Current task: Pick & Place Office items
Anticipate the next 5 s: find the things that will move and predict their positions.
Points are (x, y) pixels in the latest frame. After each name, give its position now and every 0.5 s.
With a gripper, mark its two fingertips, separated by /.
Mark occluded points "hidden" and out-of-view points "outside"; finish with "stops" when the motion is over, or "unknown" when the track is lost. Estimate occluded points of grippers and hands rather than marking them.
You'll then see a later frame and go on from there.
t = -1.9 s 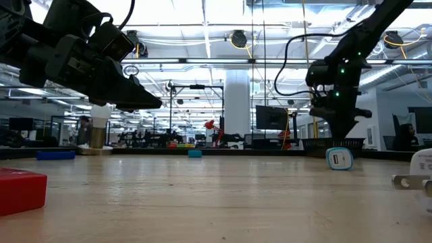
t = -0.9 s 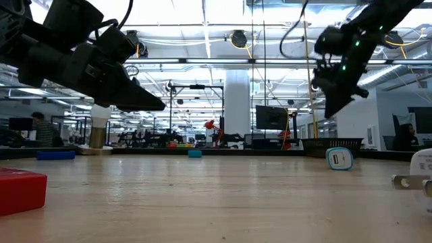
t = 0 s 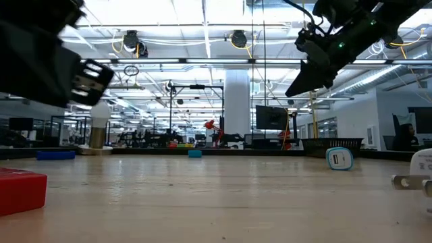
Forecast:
red rectangular box: (12, 191) (15, 190) (17, 190) (62, 180) (169, 127) (244, 137) (308, 165) (321, 171) stops
robot's left gripper: (65, 102)/(56, 100) (79, 122)/outside (51, 176)/outside (67, 181)/(12, 188) (168, 124)/(150, 125) (255, 128)/(249, 130) (298, 151)/(301, 154) (256, 124)/(252, 125) (169, 99)/(167, 98) (151, 97)/(148, 96) (151, 95)/(148, 94)
robot's right gripper: (285, 94)/(285, 94) (283, 90)/(283, 90) (283, 90)/(283, 90) (283, 90)/(283, 90) (282, 89)/(282, 89) (280, 87)/(280, 87) (280, 86)/(280, 86) (280, 81)/(280, 81) (296, 105)/(298, 106) (315, 129)/(323, 134) (313, 171)/(320, 167)

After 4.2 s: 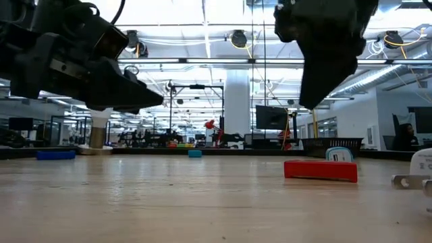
red rectangular box: (321, 171) (321, 171) (321, 171) (329, 148) hidden hidden hidden hidden hidden hidden hidden
robot's left gripper: (161, 100)/(158, 99) (150, 89)/(146, 88) (152, 97)/(149, 96) (151, 100)/(148, 99) (151, 103)/(147, 102) (151, 103)/(147, 102) (150, 103)/(147, 103) stops
robot's right gripper: (303, 105)/(308, 108) (312, 141)/(320, 145) (313, 175)/(318, 172) (338, 125)/(345, 135) outside outside outside outside outside outside outside

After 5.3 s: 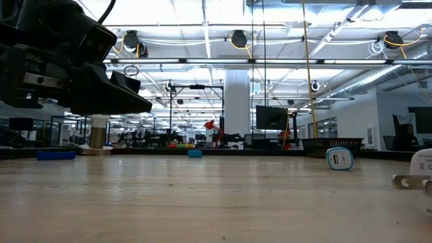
teal and white USB charger: (340, 159) (340, 159) (340, 159) (340, 159) (340, 159) (340, 159) (331, 157) (287, 155) (264, 157) (261, 157) (253, 157)
robot's left gripper: (150, 107)/(146, 106) (150, 106)/(146, 106) (150, 106)/(146, 106) (150, 114)/(147, 114) (156, 115)/(153, 115) (155, 116)/(153, 116) (155, 117)/(153, 117) (158, 117)/(156, 117) (158, 119)/(156, 118) stops
robot's right gripper: outside outside outside (413, 44)/(412, 44) (301, 94)/(302, 94) (339, 145)/(359, 148) (319, 169)/(337, 167) (267, 154)/(276, 153) (252, 153)/(264, 154) (258, 161)/(274, 160) (249, 168)/(256, 160)

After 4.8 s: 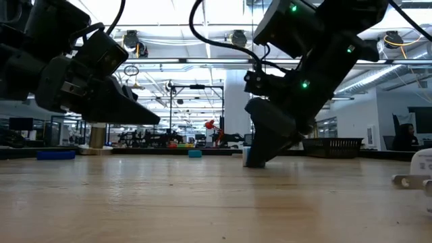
teal and white USB charger: (254, 157) (252, 157) (243, 148) (220, 108) (212, 89) (212, 88) (206, 91) (197, 107) (198, 135) (211, 151) (215, 153)
robot's left gripper: (159, 120)/(157, 120) (158, 123)/(156, 123) (165, 119)/(164, 118) (181, 116)/(179, 89) (213, 104)/(216, 70) (217, 101)/(219, 83) (216, 104)/(217, 92) (181, 113)/(183, 106) (191, 138)/(193, 138) (200, 158)/(202, 161) (188, 126)/(186, 125)
robot's right gripper: (247, 166)/(260, 163) (253, 173)/(258, 165) (243, 165)/(246, 161) (213, 111)/(216, 106) (207, 97)/(211, 92) (206, 95)/(211, 90) (213, 91)/(223, 85) (222, 98)/(235, 90) (231, 100)/(233, 99) (232, 100)/(232, 100) (232, 83)/(234, 83)

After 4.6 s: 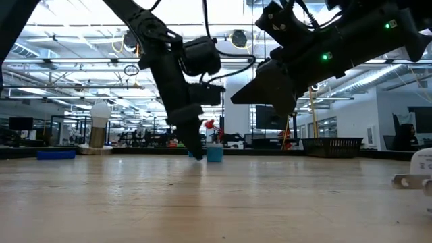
teal and white USB charger: (215, 153) (215, 153) (215, 153) (215, 153) (217, 153) (267, 126) (323, 121) hidden hidden hidden hidden
robot's left gripper: (198, 155)/(200, 158) (182, 122)/(179, 121) (151, 102)/(151, 102) (151, 105)/(150, 104) (151, 106)/(150, 105) (150, 110)/(148, 110) (151, 108)/(149, 107) (150, 109)/(149, 109) (150, 110)/(149, 110) (150, 110)/(149, 110) (149, 114)/(148, 113)
robot's right gripper: (232, 100)/(232, 100) (230, 86)/(231, 87) (231, 110)/(239, 113) (210, 141)/(227, 144) (207, 152)/(218, 153) (247, 125)/(253, 125) (330, 123)/(337, 122) (334, 140)/(342, 138) (335, 149)/(345, 147) (331, 135)/(342, 133) (356, 109)/(356, 109)

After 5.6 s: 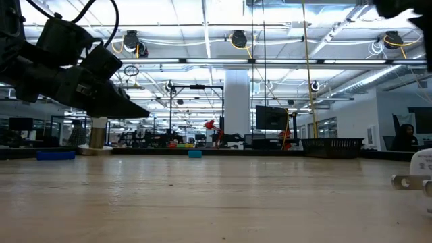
hourglass with blue sand: hidden hidden hidden hidden (251, 104) (146, 112) (127, 123) (119, 127) stops
robot's left gripper: (149, 114)/(147, 114) (147, 118)/(146, 118) (147, 118)/(146, 118) (147, 120)/(146, 119) (144, 120)/(144, 119) (141, 119)/(140, 118) (140, 118)/(139, 117) (140, 113)/(139, 111) (139, 83)/(138, 80) (131, 49)/(129, 35) (135, 89)/(134, 69)
robot's right gripper: (431, 70)/outside outside outside outside (242, 98)/(243, 107) (133, 95)/(142, 102) (118, 95)/(131, 104) (192, 60)/(192, 65) (249, 61)/(249, 62) (258, 48)/(258, 48) (259, 50)/(259, 51)

